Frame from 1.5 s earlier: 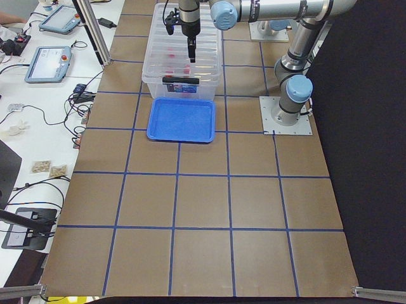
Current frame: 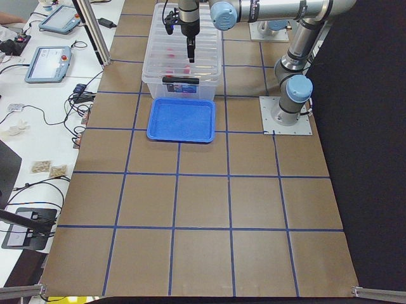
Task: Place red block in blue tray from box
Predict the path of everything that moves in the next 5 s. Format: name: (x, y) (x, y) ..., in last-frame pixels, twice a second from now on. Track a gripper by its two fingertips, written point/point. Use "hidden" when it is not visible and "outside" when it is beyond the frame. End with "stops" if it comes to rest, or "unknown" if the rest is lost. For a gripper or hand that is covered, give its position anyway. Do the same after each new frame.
clear ribbed plastic lid: (184, 40) (184, 40) (184, 39) (184, 38) (185, 33) (185, 28) (185, 23) (186, 19) (186, 17) (187, 14) (187, 12)
robot's left gripper: (192, 63)/(193, 50) (190, 64)/(191, 51) (188, 65)/(189, 51) (189, 66)/(189, 53) (189, 68)/(189, 55) (186, 70)/(190, 57) (184, 70)/(191, 57) (182, 68)/(192, 57) (182, 72)/(193, 62) (181, 75)/(193, 65) (180, 79)/(192, 69)
robot's right gripper: (193, 0)/outside (192, 10)/(193, 2) (192, 12)/(193, 4) (192, 11)/(192, 3) (192, 8)/outside (192, 4)/outside (192, 1)/outside outside outside outside outside

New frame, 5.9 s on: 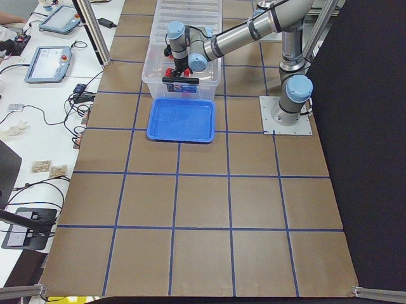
red block: hidden hidden hidden hidden hidden hidden hidden hidden (179, 58) (179, 71) (180, 90)
robot's left gripper: (180, 83)/(192, 75) (180, 85)/(192, 76) (180, 86)/(192, 77) (180, 87)/(191, 79) (180, 88)/(191, 80) (185, 87)/(188, 84) (183, 84)/(187, 81) (181, 77)/(184, 75) (178, 66)/(181, 63) (173, 67)/(176, 63) (174, 96)/(176, 91)

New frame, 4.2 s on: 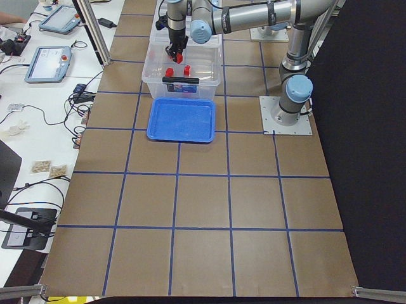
red block: (179, 58) (179, 78) (180, 98) (180, 115) (180, 121) (180, 128) stops
robot's left gripper: (176, 62)/(180, 60) (172, 77)/(174, 73) (178, 107)/(179, 102) (180, 120)/(180, 116) (180, 128)/(180, 123) (181, 132)/(181, 127) (178, 136)/(179, 122) (175, 126)/(176, 111) (176, 97)/(180, 83) (183, 70)/(186, 57) (191, 62)/(195, 49)

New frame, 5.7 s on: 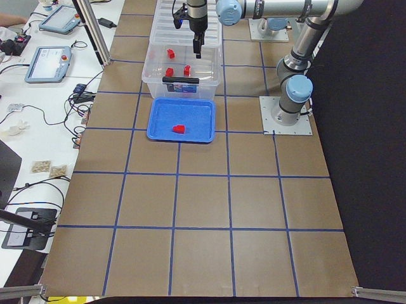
clear ribbed plastic lid: (187, 12) (187, 12) (187, 12) (187, 12) (187, 12) (187, 13) (187, 14) (186, 17) (186, 20) (186, 24) (185, 29)
robot's right gripper: outside outside outside outside outside outside outside outside outside outside (188, 3)/outside

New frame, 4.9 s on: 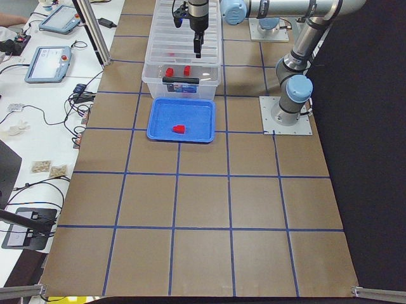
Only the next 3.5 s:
clear ribbed plastic lid: (185, 28) (184, 34) (184, 38) stops
robot's right gripper: (188, 2)/outside (188, 7)/outside (188, 10)/(190, 2) (185, 6)/outside outside outside outside outside

